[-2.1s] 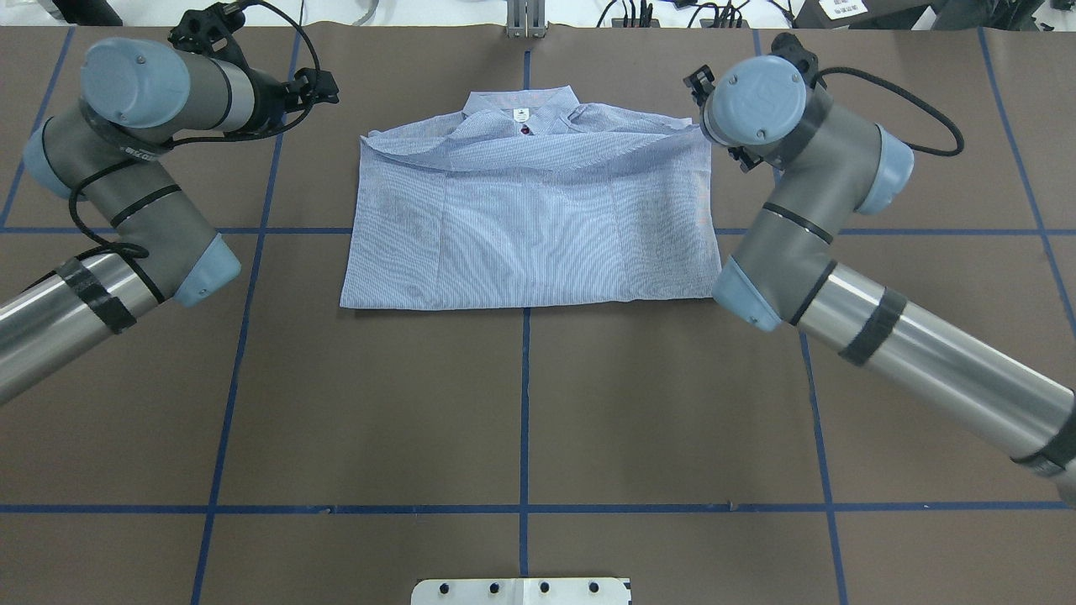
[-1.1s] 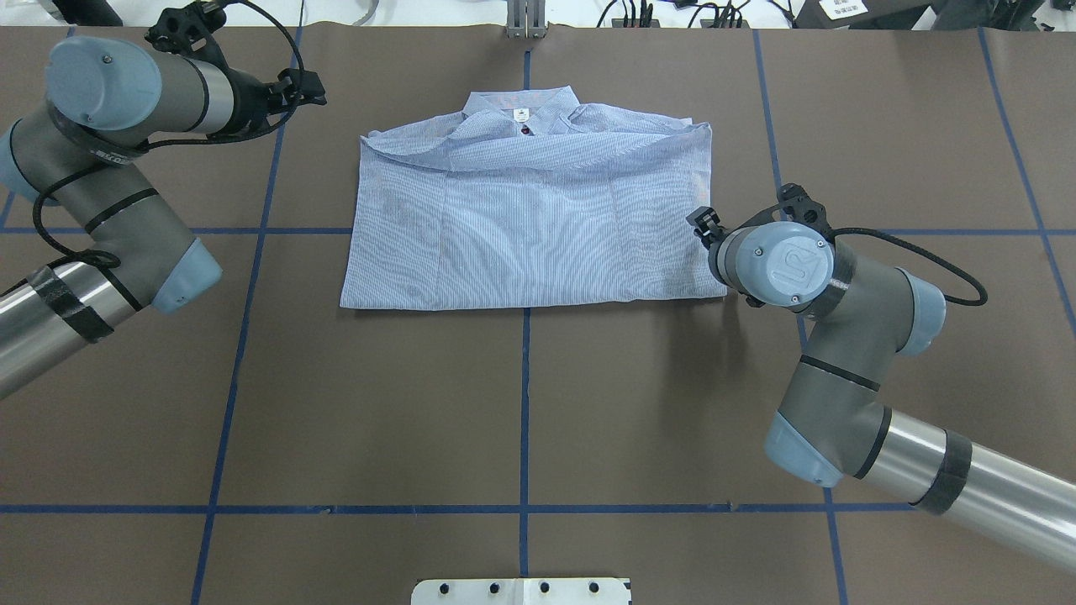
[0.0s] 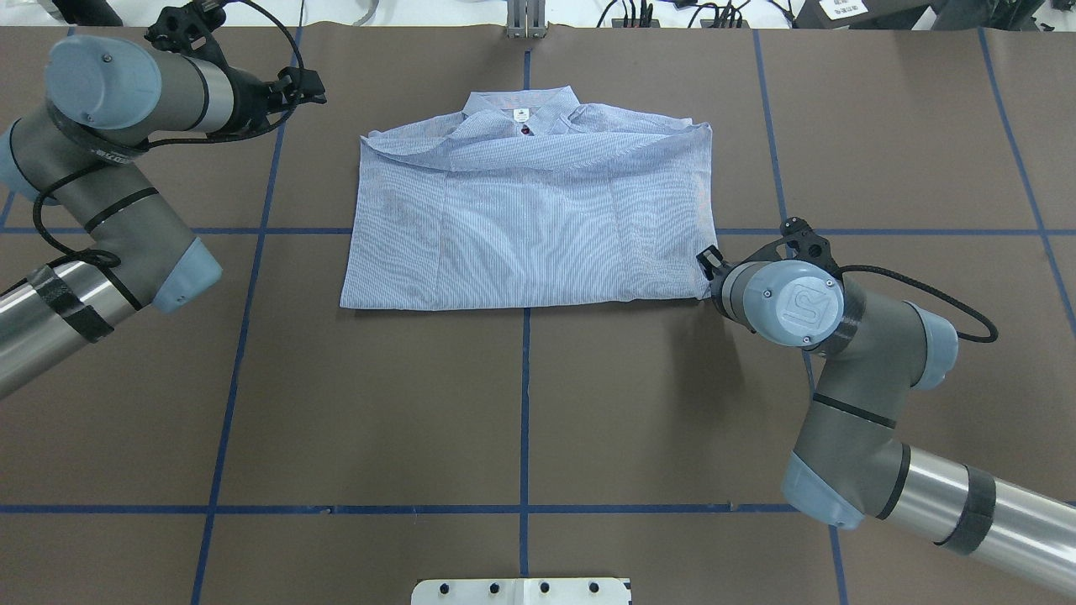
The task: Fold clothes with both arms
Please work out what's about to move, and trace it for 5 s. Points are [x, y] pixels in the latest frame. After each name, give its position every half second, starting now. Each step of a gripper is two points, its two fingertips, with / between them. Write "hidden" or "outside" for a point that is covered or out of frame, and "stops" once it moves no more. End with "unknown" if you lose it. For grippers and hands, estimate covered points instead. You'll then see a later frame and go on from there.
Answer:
light blue striped shirt: [531, 208] [536, 213] [556, 234] [584, 293] [613, 352] [635, 398] [635, 398] [635, 398] [635, 398] [618, 391] [556, 350]
robot's left gripper: [271, 123]/[321, 98] [270, 123]/[320, 98] [273, 119]/[323, 94] [290, 123]/[341, 97] [340, 240]/[390, 212] [366, 353]/[416, 323] [380, 349]/[426, 325] [388, 341]/[427, 322] [403, 346]/[433, 331] [412, 326]/[412, 326] [375, 196]/[375, 196]
robot's right gripper: [715, 283]/[720, 289] [725, 290]/[725, 290] [739, 341]/[739, 341] [742, 521]/[742, 522] outside [701, 450]/[762, 513] [724, 296]/[784, 345] [747, 242]/[804, 286] [755, 229]/[810, 271] stops

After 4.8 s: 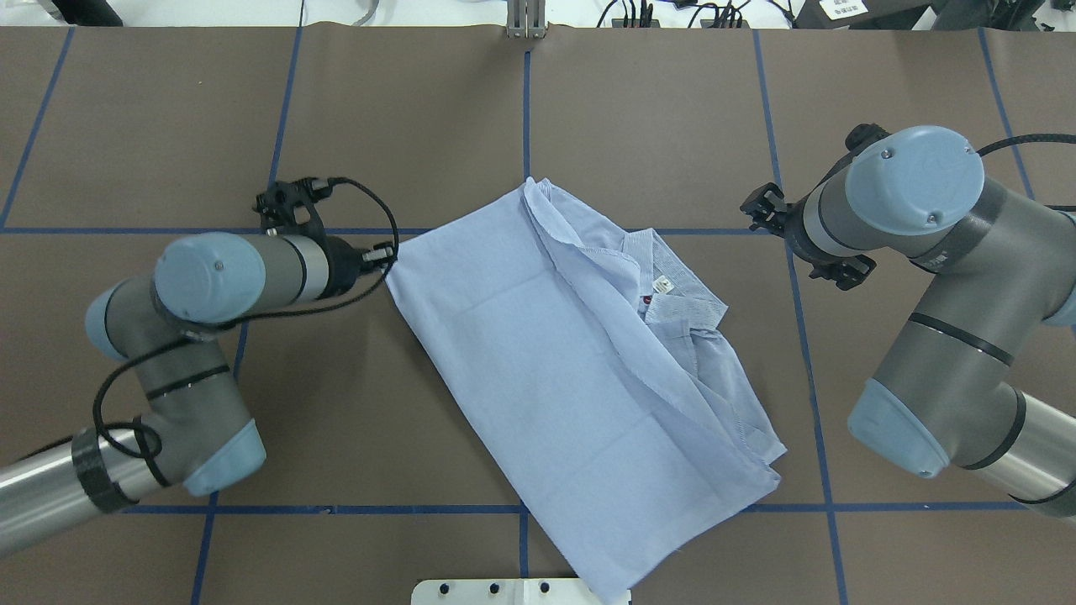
light blue striped shirt: [585, 376] [519, 317] [498, 283] [494, 276] [494, 276] [496, 276] [502, 277] [509, 279] stops
robot's left gripper: [389, 268]/[389, 268] [392, 117]/[393, 117] [371, 76]/[397, 70] [272, 117]/[325, 107] [215, 152]/[269, 142] [197, 160]/[252, 150] [196, 161]/[251, 150] [197, 160]/[252, 149] [199, 163]/[253, 152] [199, 164]/[254, 153] [192, 170]/[247, 160]
robot's right gripper: [757, 227]/[812, 270] [755, 226]/[810, 270] [724, 221]/[779, 264] [616, 269]/[676, 302] [564, 333]/[632, 338] [530, 357]/[593, 350] [551, 362]/[610, 347] [633, 340]/[691, 319] [655, 323]/[716, 303] [599, 294]/[659, 273] [581, 291]/[636, 265]

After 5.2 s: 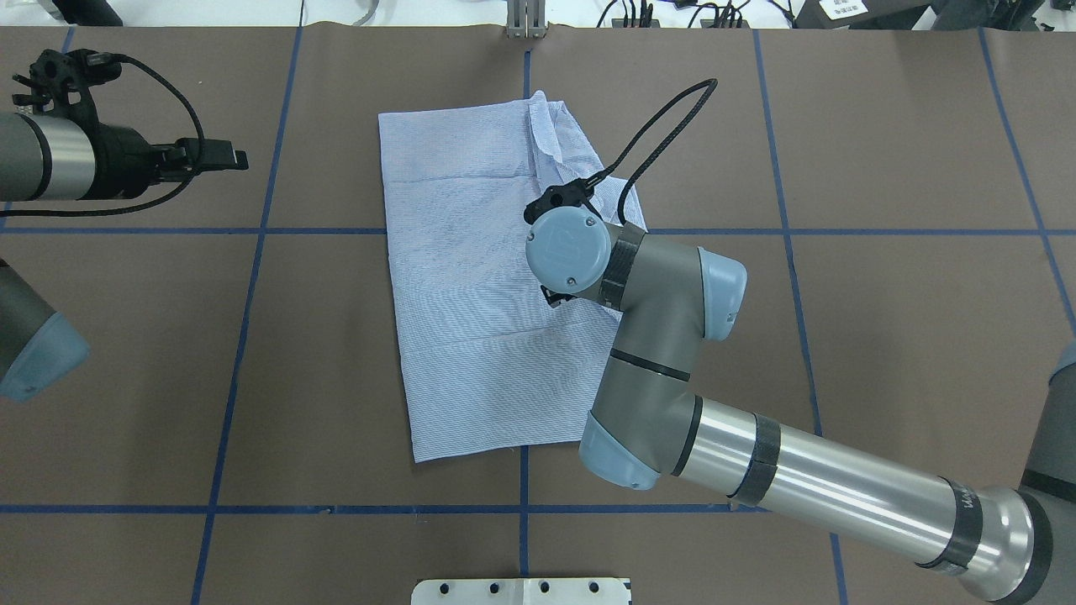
robot's left gripper: [190, 172]/[244, 161] [185, 175]/[239, 165] [182, 175]/[237, 165] [179, 175]/[234, 165] [173, 186]/[228, 176] [153, 199]/[208, 190] [150, 201]/[205, 192] [140, 209]/[195, 199] [137, 209]/[193, 199] [137, 205]/[197, 193] [151, 197]/[211, 186]
robot's right gripper: [576, 292]/[630, 265] [586, 287]/[639, 258] [655, 264]/[705, 231] [687, 247]/[740, 214] [612, 206]/[669, 179] [573, 191]/[627, 166] [567, 188]/[620, 164] [568, 187]/[620, 163] [646, 167]/[697, 139] [685, 151]/[738, 124] [689, 184]/[751, 182]

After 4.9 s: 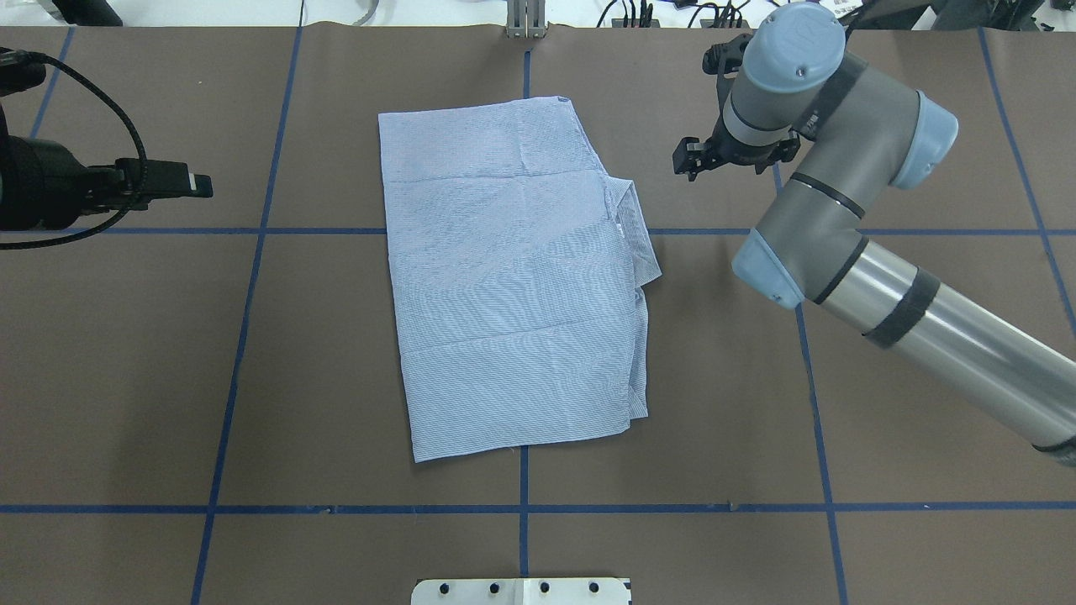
robot's right gripper: [691, 175]/[752, 168] [648, 247]/[707, 268] [614, 308]/[662, 346] [621, 350]/[665, 392] [625, 388]/[668, 430] [621, 396]/[661, 435] [622, 386]/[662, 423] [611, 386]/[651, 421] [614, 390]/[650, 422] [625, 397]/[642, 413] [631, 402]/[631, 402]

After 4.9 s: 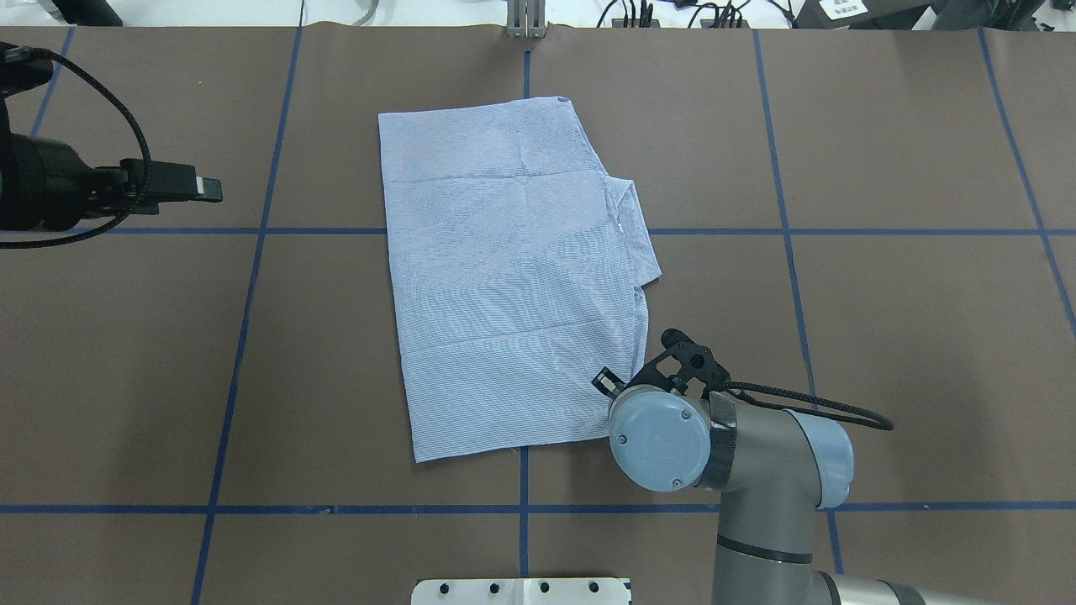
light blue striped shirt: [513, 279] [519, 289] [528, 310] [533, 318] [535, 325] [538, 332] [540, 338] [540, 338] [538, 315] [536, 292] [535, 270]
robot's left gripper: [160, 203]/[219, 192] [208, 234]/[264, 209] [341, 374]/[392, 335] [379, 494]/[431, 456] [391, 503]/[441, 468] [399, 513]/[442, 484] [408, 517]/[438, 498] [411, 517]/[433, 503] [428, 511]/[429, 510] [431, 470]/[432, 469] [406, 308]/[406, 307]
robot's right gripper: [631, 402]/[632, 403] [635, 409]/[636, 410] [633, 439]/[634, 440] [640, 452]/[641, 453] [644, 471]/[645, 472] [645, 481]/[646, 481] [644, 481]/[645, 482] [644, 481]/[644, 481] [643, 480]/[644, 481] [663, 451]/[663, 452] [664, 341]/[665, 342]

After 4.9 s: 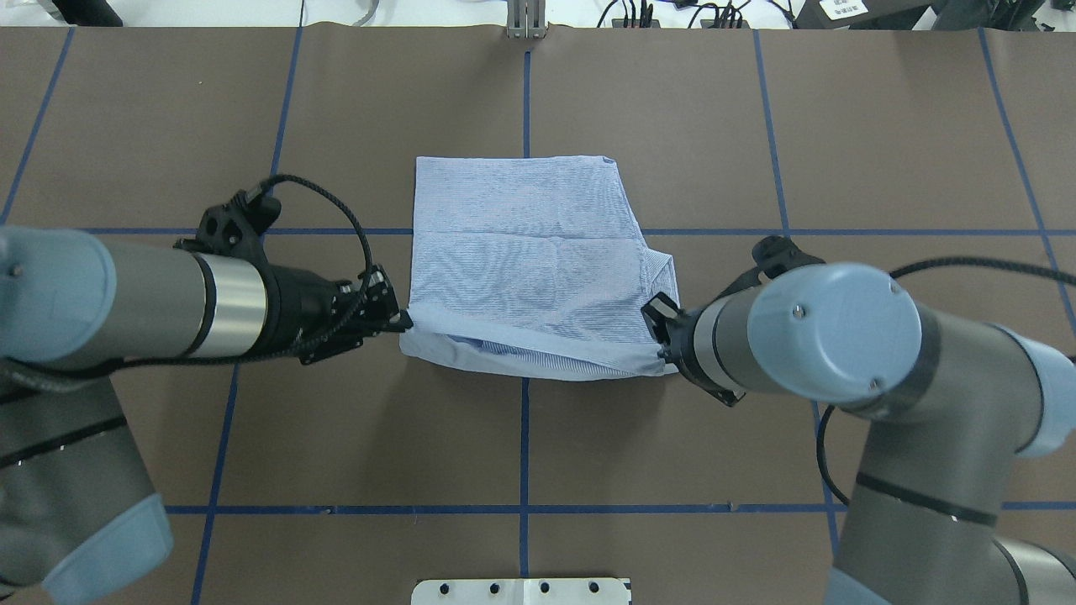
light blue striped shirt: [535, 272] [534, 260] [533, 248] [535, 237] [535, 227] stops
robot's left gripper: [409, 331]/[409, 331] [410, 233]/[411, 232] [424, 178]/[424, 178] [434, 160]/[435, 159] [434, 141]/[434, 141] [415, 132]/[429, 123] [376, 120]/[423, 93] [289, 127]/[342, 121] [112, 121]/[170, 146] outside outside
robot's right gripper: [667, 360]/[668, 361] [651, 267]/[652, 268] [631, 204]/[631, 205] [618, 164]/[618, 164] [619, 156]/[619, 156] [599, 136]/[617, 147] [613, 90]/[663, 119] [743, 92]/[801, 113] [956, 113]/[1021, 122] outside outside

